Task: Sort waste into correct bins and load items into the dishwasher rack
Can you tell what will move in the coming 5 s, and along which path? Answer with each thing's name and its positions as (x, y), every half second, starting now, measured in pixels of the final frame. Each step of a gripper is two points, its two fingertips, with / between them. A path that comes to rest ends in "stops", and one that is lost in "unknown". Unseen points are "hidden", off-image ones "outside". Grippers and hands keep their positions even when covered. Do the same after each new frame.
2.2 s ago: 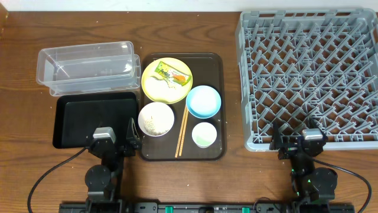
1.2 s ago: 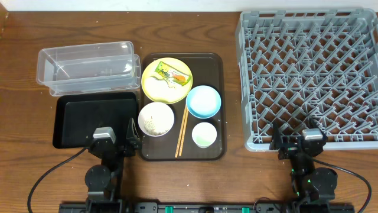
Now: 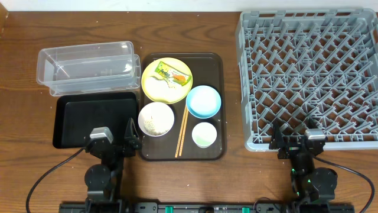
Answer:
crumpled white napkin: (161, 85) (161, 85) (161, 85) (161, 85) (161, 85) hidden hidden hidden hidden hidden (123, 65)
robot's left gripper: (104, 124)/(131, 120) (103, 125)/(130, 118) (104, 118)/(133, 110) (113, 103)/(140, 96) (131, 76)/(157, 70) (147, 86)/(171, 80) (151, 92)/(166, 89) (157, 89)/(159, 89) (132, 62)/(135, 61) (113, 66)/(127, 60) (153, 71)/(169, 65)
robot's right gripper: (275, 121)/(307, 120) (277, 117)/(309, 116) (279, 106)/(312, 108) stops

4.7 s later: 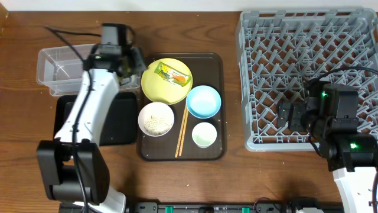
green and orange snack wrapper: (173, 73) (173, 73) (173, 73) (173, 73) (176, 76) (176, 79) (154, 63) (112, 61) (105, 69) stops
robot's left gripper: (129, 65)/(145, 60) (161, 79)/(176, 72) (163, 83)/(177, 74) (166, 81)/(179, 72) (171, 78)/(174, 76) (172, 81)/(172, 81) (149, 58)/(150, 58) (92, 60)/(93, 59) (87, 70)/(96, 61) (126, 93)/(141, 89) (164, 115)/(179, 115)

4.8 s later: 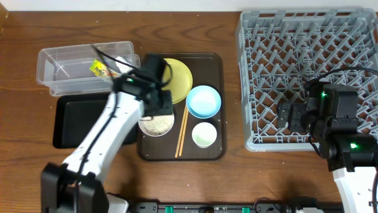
white bowl: (156, 119) (156, 119) (156, 120) (153, 119) (137, 115) (123, 111) (114, 107) (114, 105) (112, 103) stops
rice grains: (156, 122) (156, 123) (156, 123) (152, 123) (134, 121) (119, 122) (110, 128) stops
robot's left gripper: (155, 109)/(170, 108) (171, 121)/(183, 122) (176, 123)/(176, 123) (173, 118)/(174, 118) (147, 105)/(148, 105) (124, 106)/(125, 106) (108, 99)/(108, 99) (107, 97)/(107, 97) (107, 98)/(107, 98) (105, 95)/(105, 95) (104, 95)/(104, 94)

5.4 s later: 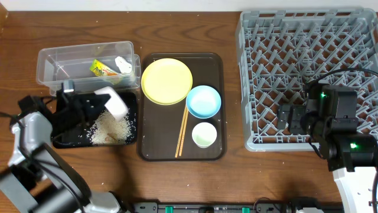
white bowl: (113, 103) (148, 117) (158, 124) stops
white cup: (204, 135) (204, 135) (204, 135) (204, 135) (204, 135) (204, 132) (205, 109) (205, 87) (208, 83) (211, 85) (214, 87)
robot's left gripper: (110, 97)/(110, 96) (161, 115)/(162, 115) (176, 129)/(177, 129) (170, 128)/(180, 130) (181, 118)/(195, 122) (195, 136)/(196, 137) (189, 111)/(190, 111) (199, 83)/(199, 83) (209, 92)/(209, 92) stops
robot's right gripper: (277, 109)/(310, 111) (277, 109)/(310, 111) (277, 109)/(310, 111) (277, 109)/(310, 111) (277, 109)/(310, 111) (277, 109)/(310, 111) (277, 92)/(310, 93) (233, 108)/(246, 94) (221, 105)/(222, 84) (217, 99)/(216, 86) (216, 97)/(217, 86)

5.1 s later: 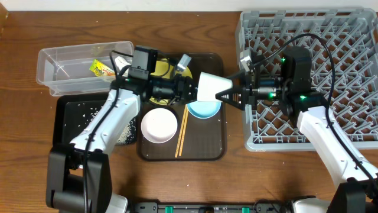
white cup: (214, 88) (258, 87) (302, 87) (319, 102) (316, 109) (315, 109) (315, 109) (315, 109) (315, 109) (315, 109) hidden
light blue bowl: (203, 102) (203, 102) (203, 102) (203, 102) (203, 102) (203, 102) (203, 102) (203, 102) (203, 101) (214, 76) (241, 30)
robot's left gripper: (204, 95)/(207, 93) (153, 97)/(160, 95) (137, 99)/(146, 97) (137, 100)/(145, 98) (136, 101)/(146, 99) (127, 110)/(139, 106) (108, 121)/(122, 116) (104, 123)/(118, 117) stops
robot's right gripper: (217, 94)/(219, 84) (240, 83)/(248, 80) (299, 84)/(318, 86) (315, 98)/(334, 102) (303, 104)/(330, 110) (297, 98)/(327, 106) (238, 62)/(264, 56) (210, 87)/(226, 82) (216, 97)/(219, 97) (225, 87)/(225, 87) (264, 20)/(264, 20)

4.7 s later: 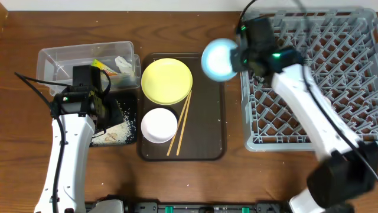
light blue bowl: (221, 60) (247, 20) hidden hidden (274, 20) (275, 22) (274, 21) (273, 23) (269, 29) (265, 34) (262, 39)
robot's right gripper: (240, 54)/(240, 54) (287, 5)/(287, 5) (299, 14)/(299, 14) (292, 17)/(292, 17) (283, 21)/(283, 21) (286, 23)/(286, 23) (285, 21)/(285, 21) (287, 18)/(287, 18) (287, 19)/(287, 19) (280, 27)/(280, 27) (272, 61)/(272, 61)

